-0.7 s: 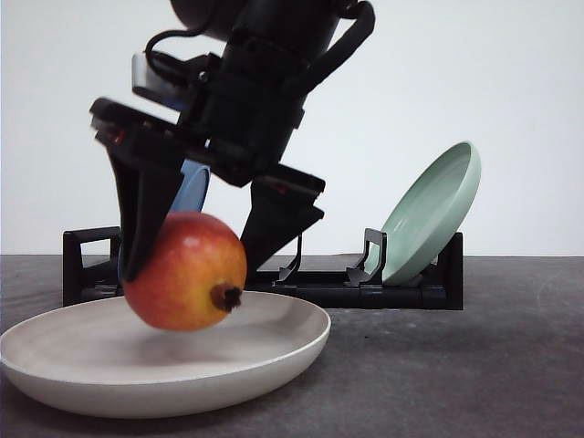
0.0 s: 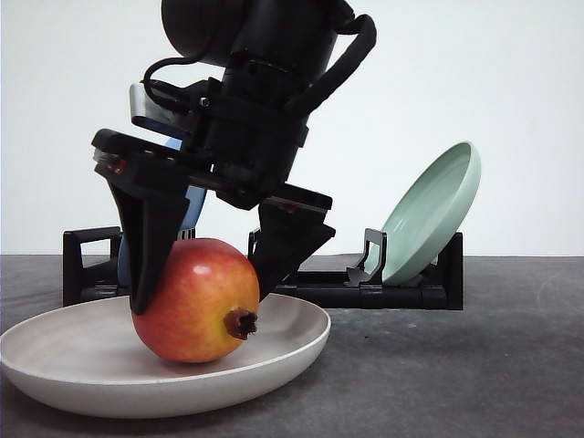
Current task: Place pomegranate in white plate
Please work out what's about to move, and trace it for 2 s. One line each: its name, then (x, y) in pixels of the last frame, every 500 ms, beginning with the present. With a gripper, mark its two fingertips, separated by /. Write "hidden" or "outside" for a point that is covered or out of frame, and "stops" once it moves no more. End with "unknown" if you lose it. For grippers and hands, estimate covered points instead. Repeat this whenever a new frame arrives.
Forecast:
robot's right gripper: (130, 323)/(221, 327) (134, 280)/(222, 284) (241, 198)/(313, 223) (471, 137)/(533, 161) (547, 142)/(548, 143)

